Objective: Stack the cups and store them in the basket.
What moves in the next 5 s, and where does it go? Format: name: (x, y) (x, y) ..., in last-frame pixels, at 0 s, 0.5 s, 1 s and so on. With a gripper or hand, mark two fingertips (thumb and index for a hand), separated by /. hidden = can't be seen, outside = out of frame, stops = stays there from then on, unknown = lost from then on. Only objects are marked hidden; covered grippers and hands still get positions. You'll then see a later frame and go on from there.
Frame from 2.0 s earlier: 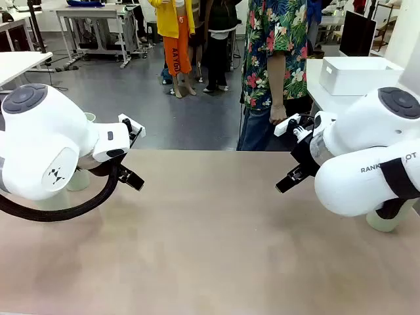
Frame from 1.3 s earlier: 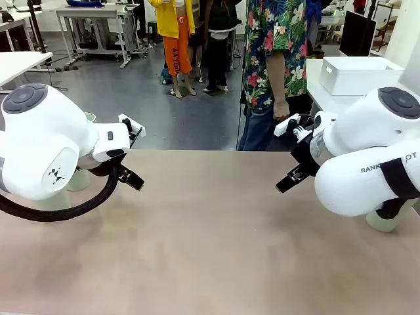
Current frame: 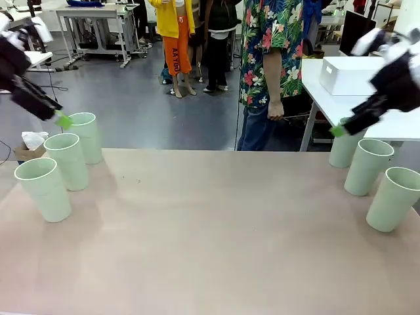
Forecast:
hand on the left: (283, 117)/(278, 119) (283, 117)/(278, 119) (283, 117)/(278, 119) (284, 117)/(279, 119) (284, 117)/(280, 120) (284, 117)/(280, 120) (284, 117)/(279, 120) (283, 116)/(278, 119) (277, 115)/(273, 117) (260, 116)/(255, 118) (241, 122)/(235, 125)
robot's left gripper: (72, 128)/(63, 113) (13, 121)/(21, 101) outside outside/(10, 103) outside/(9, 97) stops
robot's right gripper: (351, 117)/(331, 134) (413, 114)/(411, 133) outside outside outside outside stops

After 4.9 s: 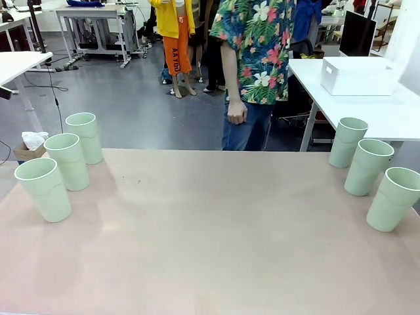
hand on the left: (245, 121)/(240, 123) (222, 129)/(216, 131) (200, 137)/(193, 139) (190, 140)/(184, 142) (184, 141)/(178, 143) (187, 145)/(181, 147) (189, 145)/(183, 147) (186, 142)/(180, 144) stops
hand on the right: outside outside (258, 129)/(262, 129) (257, 130)/(261, 130) (257, 130)/(260, 131) (261, 133)/(263, 133) (261, 135)/(264, 136) (256, 137)/(260, 138) stops
robot's left gripper: outside/(9, 96) outside/(9, 96) outside/(9, 96) outside/(9, 96) outside/(9, 96) outside/(9, 96) outside/(9, 96) outside/(10, 96) outside/(13, 108) outside/(5, 131) outside/(9, 142)

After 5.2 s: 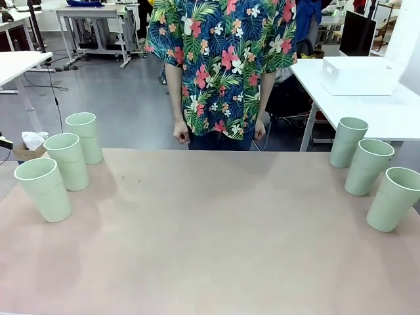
robot's left gripper: outside/(12, 147) outside/(23, 160) outside/(23, 160) outside/(25, 168) outside/(26, 171) (0, 191)/(28, 173) (7, 196)/(34, 176) (11, 196)/(38, 176) (25, 194)/(48, 174) (30, 198)/(53, 177) (31, 206)/(55, 185)
robot's right gripper: outside (419, 167)/outside outside (413, 175)/outside (408, 180)/outside (402, 183)/outside (398, 185)/(418, 204) (395, 189)/(416, 209) (392, 190)/(413, 211) stops

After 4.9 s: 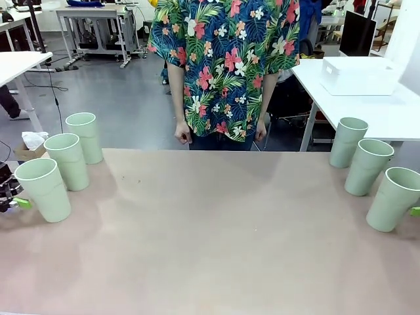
light green cup: (45, 190) (45, 190) (46, 191) (47, 192) (49, 193) (48, 193) (47, 194) (47, 194) (45, 186) (45, 170) (52, 158)
light green cup: (394, 199) (394, 199) (394, 199) (394, 200) (394, 200) (394, 201) (394, 202) (394, 203) (397, 198) (396, 182) (385, 163)
robot's left gripper: (29, 206)/(53, 185) (37, 209)/(60, 187) (39, 211)/(63, 189) (40, 213)/(65, 191) (43, 214)/(69, 192) (43, 211)/(67, 190) (52, 207)/(64, 195) (45, 210)/(67, 191) (45, 206)/(66, 187) (42, 184)/(63, 164) (54, 174)/(73, 152)
robot's right gripper: (391, 192)/(411, 212) (388, 194)/(409, 214) (380, 198)/(400, 217) (375, 199)/(395, 219) (374, 199)/(394, 218) (374, 201)/(390, 217) (374, 203)/(386, 215) (374, 202)/(392, 219) (375, 200)/(393, 217) (380, 182)/(396, 200) (363, 163)/(374, 178)

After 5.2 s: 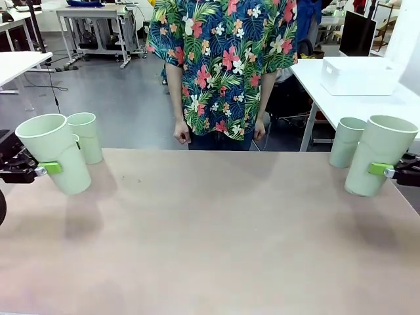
light green cup: (54, 153) (65, 152) (74, 152) (77, 154) stops
light green cup: (85, 138) (85, 138) (85, 138) (85, 138) (85, 138) (85, 138) (85, 138) (85, 138) (86, 135) (86, 132) (82, 116)
light green cup: (380, 155) (370, 154) (363, 155) stops
light green cup: (347, 142) (347, 142) (347, 142) (347, 142) (347, 142) (347, 142) (347, 142) (347, 142) (350, 138) (353, 132) (359, 116)
hand on the left: (190, 142)/(183, 143) (190, 142)/(183, 143) (191, 142)/(184, 144) (191, 142)/(184, 144) (191, 142)/(184, 144) (170, 133)/(155, 131) (137, 118)/(108, 110) (103, 103)/(61, 88) (97, 107)/(55, 89) (98, 115)/(59, 94) (96, 103)/(55, 77)
hand on the right: (255, 138)/(259, 140) (255, 138)/(259, 140) (256, 138)/(260, 140) (256, 138)/(260, 140) (256, 138)/(259, 140) (270, 132)/(282, 130) (296, 122)/(320, 114) (321, 111)/(358, 98) (332, 112)/(368, 97) (339, 115)/(371, 98) (344, 102)/(378, 81)
robot's left gripper: (60, 169)/(78, 147) (72, 163)/(87, 143) (82, 165)/(97, 147) stops
robot's right gripper: (358, 155)/(368, 168) (349, 151)/(357, 163) (343, 155)/(350, 166) stops

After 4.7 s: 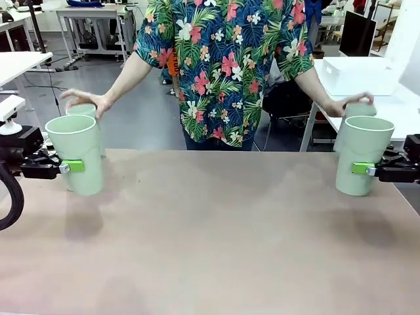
light green cup: (68, 162) (68, 162) (68, 162) (68, 162) (68, 162) (68, 162) (68, 162) (68, 162) (68, 162) (68, 162) (68, 142)
light green cup: (87, 131) (78, 107) (70, 83) (64, 71) (66, 105) (68, 121) (70, 131) stops
light green cup: (354, 129) (363, 107) (372, 84) (379, 72) (373, 103) (371, 121) (370, 133) stops
hand on the left: (98, 119)/(61, 96) (95, 92)/(52, 64) (92, 65)/(42, 31) (90, 50)/(33, 12) (91, 83)/(27, 45) (96, 88)/(30, 61) (100, 99)/(39, 80) (101, 119)/(57, 104) (100, 133)/(62, 121) (94, 138)/(49, 127) (90, 122)/(44, 106)
hand on the right: (342, 116)/(372, 99) (346, 93)/(383, 68) (350, 70)/(393, 38) (352, 58)/(402, 19) (347, 87)/(403, 46) (346, 90)/(406, 60) (345, 102)/(406, 82) (344, 126)/(399, 113) (347, 141)/(396, 133) (352, 143)/(395, 136) (368, 106)/(409, 93)

